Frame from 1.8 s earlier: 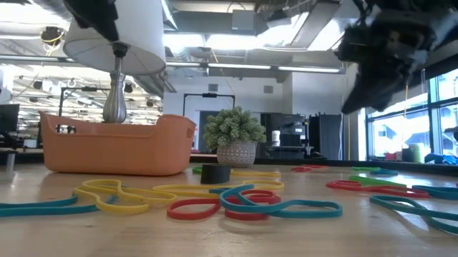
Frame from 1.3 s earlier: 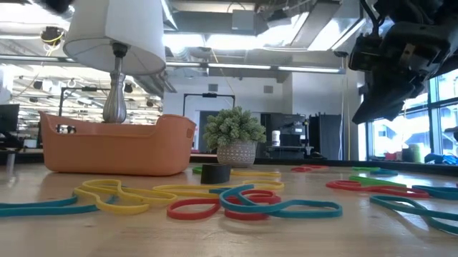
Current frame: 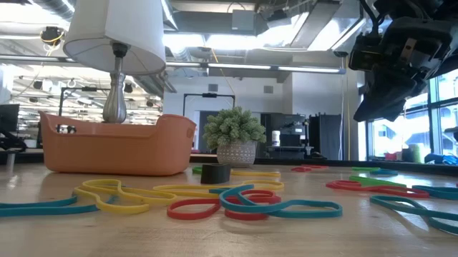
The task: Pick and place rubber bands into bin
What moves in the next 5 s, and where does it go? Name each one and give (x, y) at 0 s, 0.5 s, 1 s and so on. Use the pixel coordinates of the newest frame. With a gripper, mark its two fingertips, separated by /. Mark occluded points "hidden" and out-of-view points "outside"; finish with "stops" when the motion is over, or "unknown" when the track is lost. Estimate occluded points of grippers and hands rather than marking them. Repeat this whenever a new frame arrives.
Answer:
red rubber band: (314, 167) (314, 167) (314, 167) (314, 167) (314, 167) (314, 167) (314, 167) (314, 167) (314, 167) (314, 167) (311, 153)
robot's left gripper: outside outside (116, 52)/(116, 52) (111, 140)/(111, 140) (116, 146)/(109, 147) (144, 75)/(143, 74) (132, 58)/(132, 58) (127, 51)/(127, 51) (129, 54)/(129, 54) stops
robot's right gripper: (356, 119)/(355, 120) (356, 119)/(355, 120) (344, 104)/(344, 105) (329, 91)/(329, 92) (321, 93)/(322, 94) (321, 94)/(322, 95) (310, 83)/(310, 84) (286, 90)/(286, 90) (308, 138)/(311, 138) (310, 165)/(316, 164) (313, 172)/(313, 171)

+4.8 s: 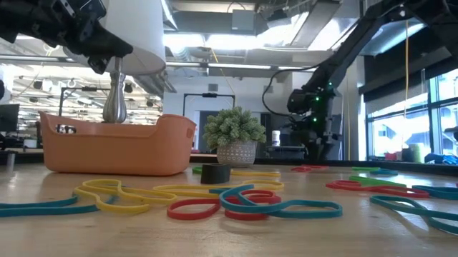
red rubber band: (314, 167) (306, 133) (298, 99) (241, 82) (151, 77) (143, 120) hidden hidden hidden hidden hidden
robot's left gripper: (132, 50)/(132, 50) (130, 56)/(130, 56) (130, 57)/(130, 57) (130, 57)/(130, 57) (130, 56)/(130, 56) (130, 57)/(130, 57) (129, 58)/(129, 58) (126, 57)/(125, 57) (138, 50)/(138, 50) (109, 56)/(109, 56) outside/(0, 83)
robot's right gripper: (314, 171)/(317, 171) (319, 157)/(319, 157) (311, 96)/(311, 96) (245, 52)/(245, 52) (163, 42)/(163, 42) (150, 115)/(150, 115) (153, 114)/(163, 119) (180, 65)/(184, 68) (254, 72)/(255, 73) (331, 86)/(331, 86) (337, 81)/(337, 82)

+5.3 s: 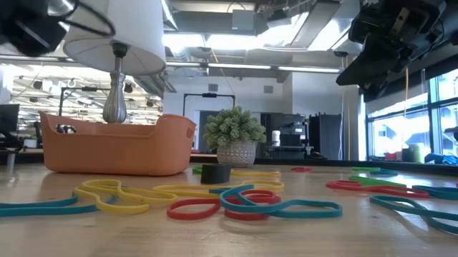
yellow rubber band: hidden hidden hidden (6, 138) (37, 125) (90, 105) hidden hidden hidden hidden hidden
robot's left gripper: outside outside outside outside (31, 52)/(31, 52) (106, 59)/(106, 59) (89, 107)/(89, 107) (111, 140)/(111, 140) (112, 159)/(112, 159) (110, 159)/(107, 159) (111, 130)/(108, 130)
robot's right gripper: (337, 81)/(337, 82) (338, 81)/(337, 82) (338, 81)/(337, 82) (338, 81)/(337, 82) (337, 81)/(337, 82) (327, 81)/(328, 82) (321, 81)/(321, 82) (311, 94)/(312, 95) (304, 98)/(305, 99) stops

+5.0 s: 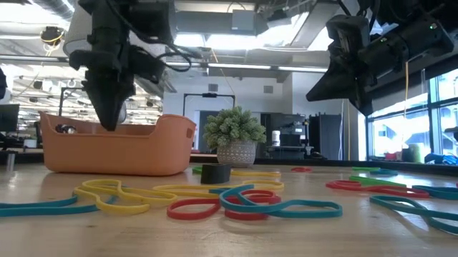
blue rubber band: (384, 172) (384, 172) (384, 172) (384, 172) (384, 172) (381, 171) (352, 152) (261, 85) (161, 83) (150, 119) hidden
robot's left gripper: (111, 130)/(108, 130) (119, 110)/(117, 109) (107, 73)/(107, 73) (99, 74)/(98, 74) stops
robot's right gripper: (305, 98)/(305, 99) (305, 98)/(305, 99) (306, 97)/(306, 97) (352, 112)/(353, 112) (388, 154)/(396, 152) (393, 180)/(399, 179) (361, 157)/(362, 157) (260, 68)/(260, 68) (161, 83)/(161, 83) (152, 134)/(152, 134) (148, 132)/(154, 134)

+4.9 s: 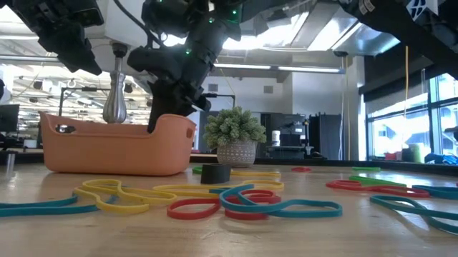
green rubber band: (205, 170) (205, 170) (205, 170) (205, 170) (205, 170) (205, 170) (205, 170) (214, 165) (197, 140) (173, 110) (158, 92)
robot's left gripper: (99, 74)/(99, 73) (98, 73)/(98, 73) (96, 73)/(96, 73) (134, 74)/(134, 74) (201, 79)/(201, 78) (239, 133)/(240, 132) (223, 170)/(225, 171) (224, 172)/(224, 172) (243, 116)/(243, 116) (208, 69)/(208, 69) (137, 113)/(137, 113)
robot's right gripper: (149, 132)/(154, 134) (151, 98)/(157, 101) (188, 98)/(188, 98) (278, 102)/(279, 102) (346, 113)/(346, 114) (364, 121)/(364, 122) (366, 119)/(365, 121) (365, 118)/(364, 120) (365, 118)/(364, 120) (359, 114)/(358, 116) (341, 99)/(341, 100)

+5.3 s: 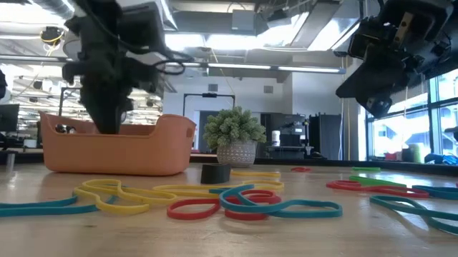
red rubber band: (376, 188) (376, 188) (376, 188) (376, 188) (376, 188) (376, 188) (313, 138) (247, 120) (179, 121) (125, 123) hidden
robot's left gripper: (113, 146)/(113, 146) (115, 149)/(111, 149) (128, 109)/(124, 106) (124, 84)/(124, 84) (124, 85)/(124, 85) (109, 96)/(109, 96) (113, 65)/(113, 65) stops
robot's right gripper: (337, 92)/(336, 94) (322, 77)/(321, 79) (321, 77)/(321, 77) (326, 94)/(326, 94) (333, 148)/(328, 150) (360, 193)/(350, 191) (319, 155)/(318, 155) (215, 42)/(215, 42) (151, 87)/(151, 87) (118, 105)/(120, 106) (133, 102)/(138, 104)

